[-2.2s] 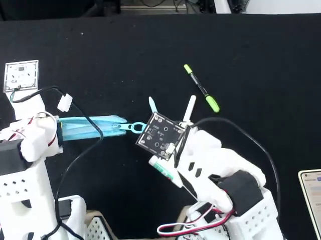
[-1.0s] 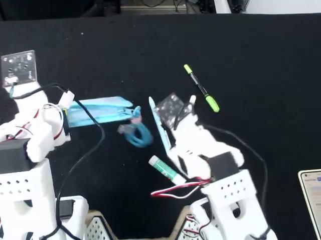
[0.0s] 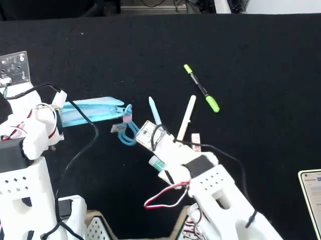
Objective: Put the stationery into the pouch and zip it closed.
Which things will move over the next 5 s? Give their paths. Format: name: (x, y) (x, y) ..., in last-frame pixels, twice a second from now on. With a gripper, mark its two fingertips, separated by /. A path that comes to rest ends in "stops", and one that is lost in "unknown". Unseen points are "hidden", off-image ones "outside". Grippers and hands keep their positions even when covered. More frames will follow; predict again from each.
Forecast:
light blue pen: (160, 128) (160, 128) (160, 128) hidden hidden hidden (207, 151) (219, 149) (214, 148) (211, 145) (210, 143)
green and white glue stick: (168, 172) (134, 210) (119, 226) stops
right gripper: (162, 169)/(177, 155) (165, 169)/(177, 157) (163, 167)/(175, 155) (161, 159)/(173, 149) (163, 149)/(170, 144) (175, 149)/(181, 146) (205, 163)/(210, 159) (225, 166)/(231, 163) (210, 145)/(216, 142) (202, 134)/(209, 131) (202, 133)/(207, 130)

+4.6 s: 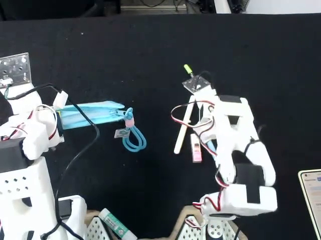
blue mesh zipper pouch: (89, 115) (89, 115) (89, 115) (97, 117) (106, 119) (111, 121) (111, 121) (105, 118) (89, 115) (79, 114) (74, 113)
light blue pen: (210, 144) (210, 143) hidden hidden hidden (113, 113) (112, 119) (104, 119) (88, 115) (79, 114) (74, 113)
left gripper: (56, 122)/(56, 118) (56, 122)/(56, 118) (56, 122)/(56, 118) (65, 123)/(64, 119) (73, 123)/(73, 119) (78, 124)/(78, 119) (78, 124)/(78, 119) (72, 122)/(71, 118) (56, 122)/(56, 118) (47, 122)/(46, 119) (42, 123)/(41, 119)
right gripper: (201, 134)/(208, 130) (202, 133)/(207, 130) (193, 111)/(199, 107) (158, 108)/(164, 102) (122, 105)/(129, 96) (109, 116)/(118, 102) (130, 147)/(143, 123) (131, 187)/(145, 163) (118, 216)/(128, 197) (115, 229)/(123, 214) (116, 232)/(125, 220)

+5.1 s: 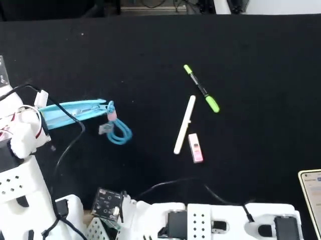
blue mesh zipper pouch: (73, 113) (72, 113) (72, 113) (72, 113) (79, 112) (97, 106) (108, 107) (109, 109) stops
light blue pen: (73, 113) (73, 113) (72, 113) hidden hidden (101, 106) hidden hidden hidden hidden hidden
green and white glue stick: (118, 226) hidden hidden hidden (216, 163) (215, 162) (215, 162) (217, 161) hidden (171, 118) (146, 117)
left gripper: (41, 124)/(40, 119) (41, 124)/(40, 120) (39, 124)/(38, 120) (39, 124)/(38, 120) (44, 122)/(43, 118) (64, 116)/(64, 112) (77, 114)/(77, 110) stops
right gripper: (117, 233)/(125, 221) (122, 224)/(129, 214) (132, 201)/(139, 191) (184, 169)/(194, 164) (206, 151)/(218, 148) (207, 148)/(218, 146) (207, 149)/(218, 147) (209, 148)/(220, 146) (213, 136)/(226, 133) (183, 111)/(197, 105) (133, 104)/(146, 94)

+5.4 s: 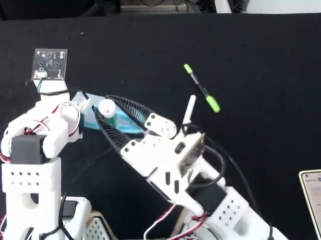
pink eraser: hidden (196, 148) (196, 148) (196, 148) hidden (196, 148) (196, 148) (197, 148) (201, 144) (202, 142) (203, 136)
right gripper: (93, 106)/(106, 97) (94, 107)/(105, 98) (93, 106)/(107, 95) (109, 123)/(123, 105) (155, 123)/(174, 113) (184, 131)/(205, 127) (187, 139)/(206, 136) (190, 139)/(206, 137) (193, 134)/(207, 132) (194, 133)/(207, 131) (196, 127)/(208, 125)

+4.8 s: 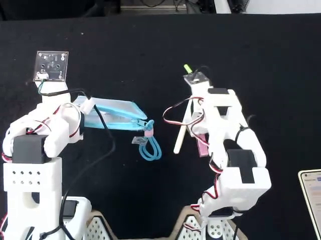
pink eraser: (202, 143) (204, 128) (149, 111) (139, 111) (129, 111) (120, 112) (114, 116) (112, 118) stops
right gripper: (195, 134)/(207, 133) (197, 119)/(209, 116) (137, 103)/(148, 92) (127, 105)/(138, 94) (118, 107)/(128, 96) (115, 108)/(125, 96) (143, 100)/(155, 90) (172, 96)/(190, 90) (182, 102)/(202, 99) (183, 102)/(200, 102) (187, 101)/(197, 102)

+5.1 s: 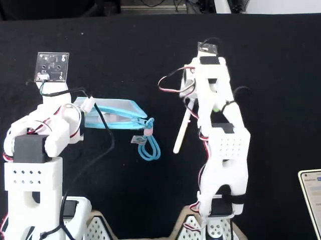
white pen: (184, 125) (183, 122) (183, 120) (179, 107) (151, 101) (140, 102) (139, 103) (125, 110) (107, 123) (110, 118) (110, 118)
right gripper: (189, 101)/(196, 102) (185, 95)/(193, 95) (182, 89)/(191, 88) (180, 81)/(193, 78) (157, 90)/(168, 82) (142, 92)/(151, 84) (140, 94)/(149, 85) (123, 103)/(132, 95) (103, 132)/(110, 119) (106, 132)/(118, 110) (111, 135)/(123, 114)

